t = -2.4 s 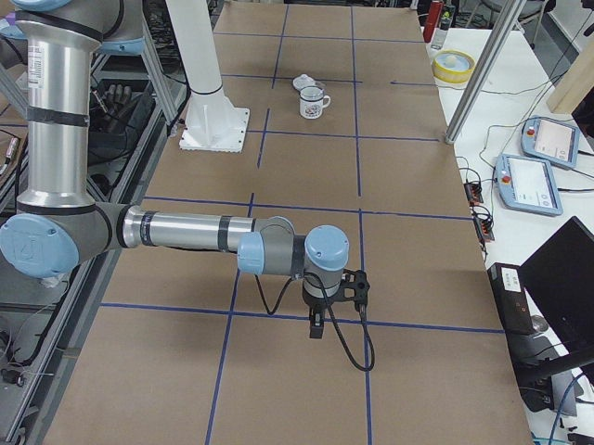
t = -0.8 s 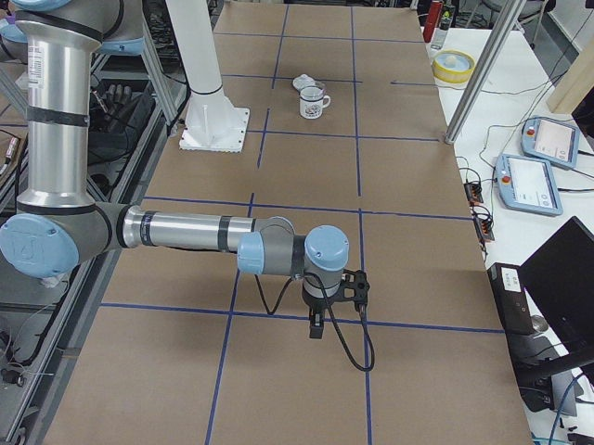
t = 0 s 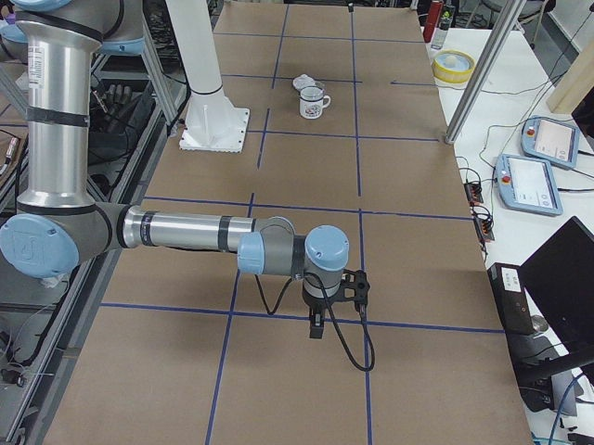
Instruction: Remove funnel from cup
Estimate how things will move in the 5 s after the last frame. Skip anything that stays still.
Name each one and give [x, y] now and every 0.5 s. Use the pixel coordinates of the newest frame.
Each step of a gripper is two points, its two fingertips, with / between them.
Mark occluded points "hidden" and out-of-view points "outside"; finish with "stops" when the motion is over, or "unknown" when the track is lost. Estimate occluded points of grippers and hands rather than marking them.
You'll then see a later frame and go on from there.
clear glass funnel: [313, 90] [313, 90] [313, 90] [313, 90] [312, 89] [309, 87] [306, 85] [329, 76] [356, 66] [381, 58] [384, 67]
right gripper: [351, 11]/[349, 5] [342, 46]/[339, 39] [334, 80]/[328, 74] [327, 100]/[321, 93] [322, 101]/[317, 95] [318, 96]/[315, 92] [314, 91]/[313, 88] [337, 77]/[336, 75] [364, 62]/[363, 60] [388, 49]/[386, 48] [391, 59]/[389, 58]

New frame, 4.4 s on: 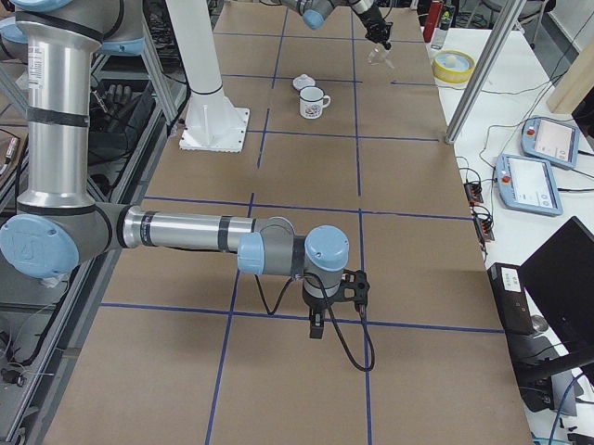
clear glass funnel: [381, 57] [384, 66] [387, 74] [389, 81] stops
right gripper: [388, 48]/[386, 47] [391, 58]/[389, 57] [394, 67]/[391, 66] [395, 73]/[391, 72] [389, 67]/[381, 67] [376, 62]/[366, 61] [341, 57]/[335, 52] [322, 61]/[318, 55] [312, 72]/[310, 66] [304, 81]/[304, 76] [304, 81]/[304, 76]

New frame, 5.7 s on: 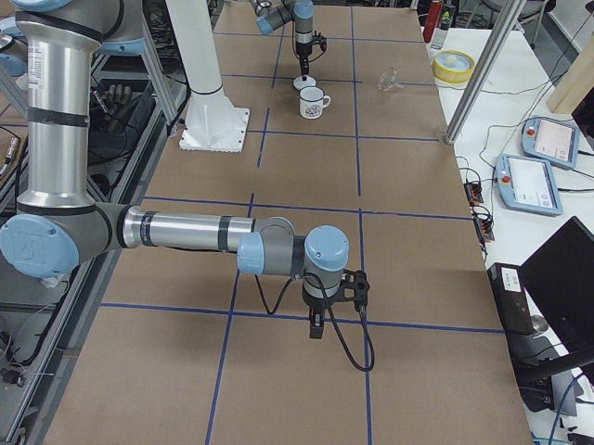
white lid with knob: [304, 83] [308, 76] [312, 69] [316, 72] [320, 84] [318, 87] [316, 88] [314, 89] stops
right gripper: [304, 80]/[304, 76] [308, 73]/[308, 69] [312, 66]/[312, 63] [316, 69]/[316, 65] [320, 81]/[320, 78] [319, 84]/[319, 81] [317, 85]/[317, 81] [315, 86]/[315, 82] [314, 88]/[314, 83] [314, 87]/[314, 83] [323, 71]/[323, 66]

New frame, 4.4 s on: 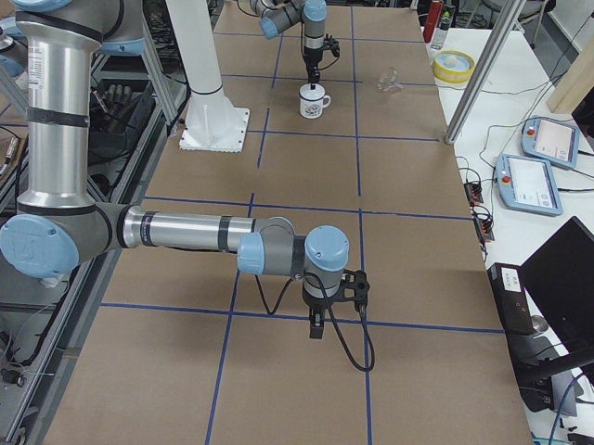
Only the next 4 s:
right gripper: [313, 89]/[313, 84] [322, 73]/[322, 68] [331, 56]/[330, 51] [340, 40]/[339, 34] outside outside outside outside outside

